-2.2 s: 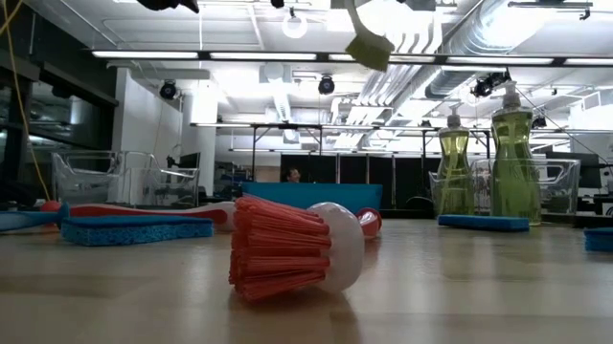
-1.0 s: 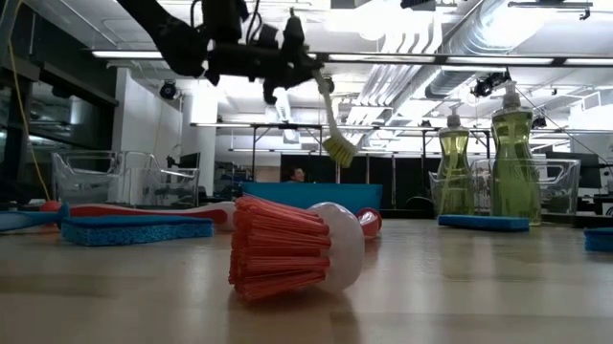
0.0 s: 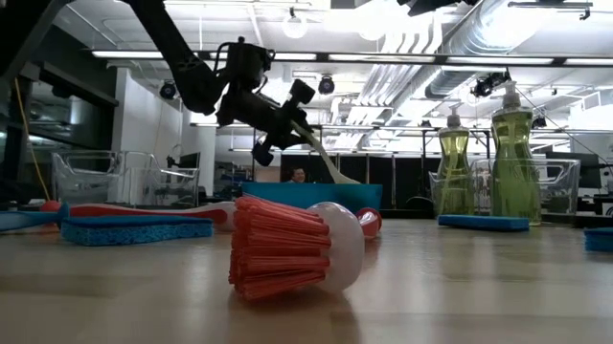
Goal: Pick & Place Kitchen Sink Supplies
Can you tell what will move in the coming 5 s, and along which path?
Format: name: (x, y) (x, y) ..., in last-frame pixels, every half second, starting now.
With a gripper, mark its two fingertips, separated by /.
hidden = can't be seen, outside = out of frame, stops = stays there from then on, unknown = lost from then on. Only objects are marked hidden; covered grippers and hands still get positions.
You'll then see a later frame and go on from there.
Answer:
yellow dish brush: (328, 161) (322, 174) (324, 176) (324, 178) hidden hidden hidden hidden hidden hidden hidden
robot's left gripper: (306, 137)/(310, 130) (301, 151)/(306, 144) (300, 158)/(311, 142) (299, 162)/(313, 145) (298, 171)/(312, 152) (275, 158)/(293, 144) (299, 108)/(318, 100) (309, 64)/(321, 57) (267, 16)/(270, 11) outside outside
robot's right gripper: (400, 5)/(409, 17) (400, 5)/(409, 17) (400, 5)/(409, 17) (400, 6)/(409, 18) (402, 9)/(413, 22) (403, 9)/(413, 22) (413, 17)/(421, 29) (432, 17)/(436, 35) (434, 14)/(447, 34) (445, 38)/(471, 56) (489, 111)/(518, 108)

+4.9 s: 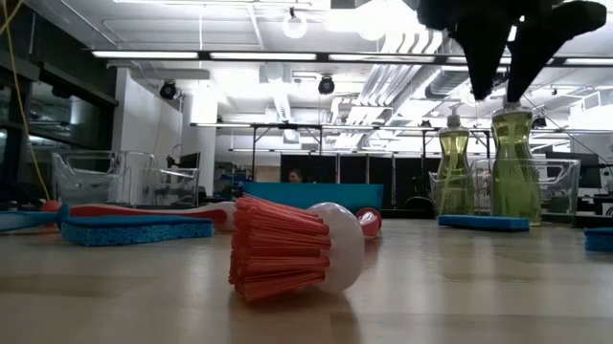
blue sponge: (484, 223) (484, 223) (484, 223) (484, 223) (484, 223) (484, 223) (485, 224) (489, 224) (491, 222) (466, 211) (397, 113)
robot's right gripper: (484, 101)/(514, 101) (473, 137)/(510, 125) (496, 183)/(538, 173) (489, 207)/(530, 205) (462, 205)/(498, 205) (457, 225)/(493, 223) (466, 232)/(504, 234) (485, 244)/(514, 241) (499, 244)/(514, 242) (478, 225)/(479, 225) (379, 130)/(380, 131)

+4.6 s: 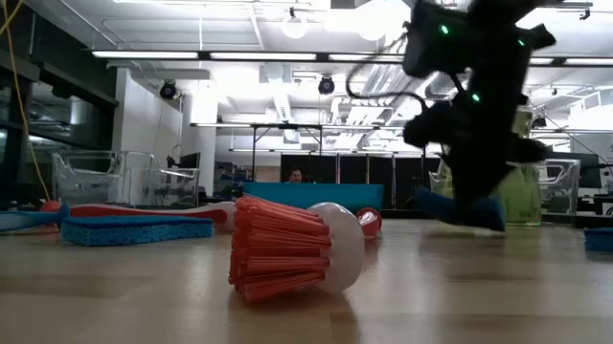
blue sponge: (460, 208) (382, 89) (351, 12) hidden hidden hidden hidden hidden hidden hidden (143, 170)
robot's left gripper: outside outside outside outside outside outside outside outside (290, 8)/(290, 8) (213, 82)/(213, 82) (167, 142)/(167, 142)
robot's right gripper: (462, 214)/(464, 214) (363, 103)/(364, 104) outside outside outside outside outside outside outside outside outside

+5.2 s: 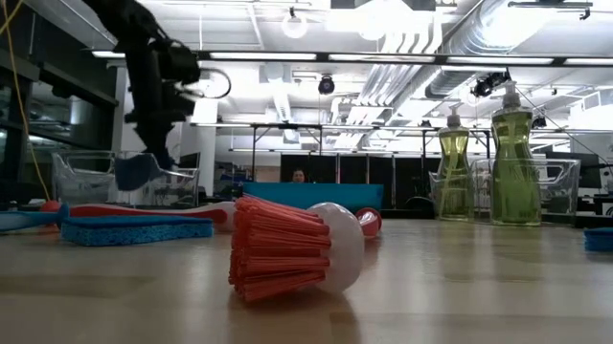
blue sponge: (143, 170) (148, 185) (154, 200) (157, 209) stops
robot's left gripper: (158, 158)/(159, 158) (157, 174)/(159, 174) (153, 174)/(163, 174) (174, 124)/(186, 123) (200, 65)/(204, 56) (225, 18)/(218, 2) (240, 13)/outside (240, 21)/outside outside outside outside
robot's right gripper: outside outside outside outside outside outside/(439, 4) (473, 16)/(492, 33) (499, 32)/(519, 48) (558, 126)/(580, 141) outside outside

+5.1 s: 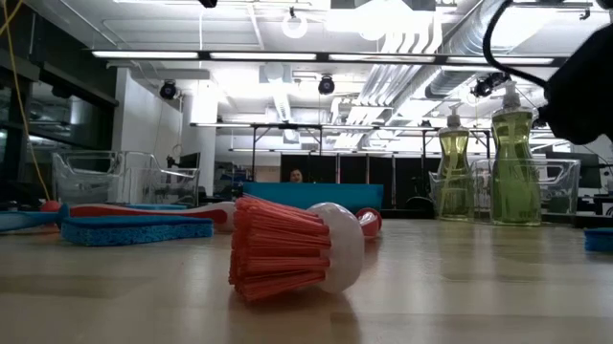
blue sponge: (603, 240) (603, 240) (607, 240) (610, 237) (608, 229) (569, 201) (485, 135) (406, 70) (380, 46) (355, 30) (346, 30)
robot's left gripper: outside outside outside outside outside outside outside (272, 22)/outside (289, 30)/(292, 1) (293, 7)/outside (314, 20)/(318, 7)
robot's right gripper: outside outside outside outside outside (566, 222)/(570, 222) (438, 137)/(439, 137) (394, 80)/(395, 79) (369, 52)/(370, 50) (344, 38)/(345, 37) (336, 37)/(337, 36)

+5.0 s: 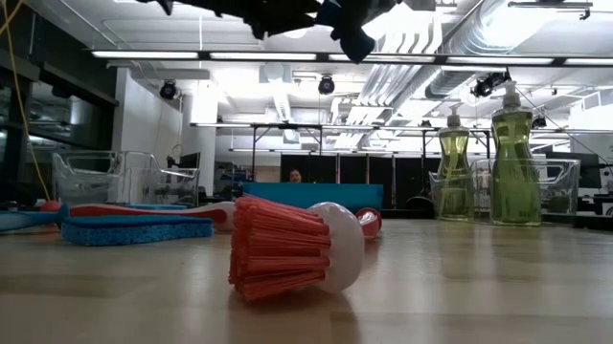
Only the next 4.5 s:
blue sponge: (346, 30) (346, 30) (346, 32) (341, 32) (290, 56) (220, 95) (180, 135) (170, 159) (166, 174) (161, 183)
robot's left gripper: (314, 20)/(318, 7) (328, 21)/(332, 11) (331, 19)/(331, 18) (326, 28)/(326, 28) (270, 51)/(270, 51) (193, 80)/(193, 80) (164, 129)/(164, 129) (159, 149)/(159, 149) (157, 162)/(156, 163) (161, 162)/(154, 169)
robot's right gripper: (336, 37)/(337, 36) (334, 38)/(336, 37) (333, 38)/(335, 37) (342, 45)/(352, 46) (396, 20)/(406, 31) (410, 38)/(418, 47) (409, 49)/(419, 57) stops

